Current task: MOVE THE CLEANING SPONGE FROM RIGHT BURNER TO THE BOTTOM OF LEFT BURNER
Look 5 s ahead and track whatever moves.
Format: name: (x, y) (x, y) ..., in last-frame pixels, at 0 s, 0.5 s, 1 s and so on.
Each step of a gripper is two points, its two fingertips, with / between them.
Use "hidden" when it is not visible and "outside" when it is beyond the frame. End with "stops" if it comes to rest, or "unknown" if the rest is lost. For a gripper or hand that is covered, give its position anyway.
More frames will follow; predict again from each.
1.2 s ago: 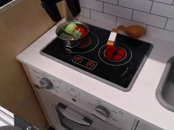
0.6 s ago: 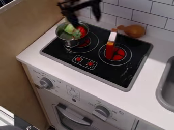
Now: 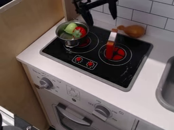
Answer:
red and orange box-shaped sponge: (112, 44) (112, 44) (112, 44) (112, 44) (112, 44) (113, 44) (113, 44) (113, 39) (97, 25) (70, 20) (49, 26)
black robot gripper: (91, 26)/(114, 19) (87, 25)/(111, 19) (92, 24)/(117, 24) (98, 30)/(122, 29) (105, 39)/(127, 36) (106, 44)/(128, 42) (106, 45)/(123, 43) (107, 40)/(119, 40) (91, 25)/(103, 26) (64, 19)/(76, 20) (43, 25)/(54, 27)

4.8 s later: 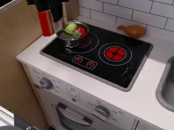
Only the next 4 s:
red and orange box-shaped sponge: (52, 20) (48, 37) (50, 54) (53, 55) (57, 55) (59, 54) stops
black robot gripper: (46, 20)/(57, 22) (42, 36)/(52, 38) (43, 53)/(53, 55) (45, 54)/(59, 55) (49, 53)/(67, 51) (51, 44)/(73, 41) (52, 30)/(75, 28) (52, 20)/(77, 17) outside

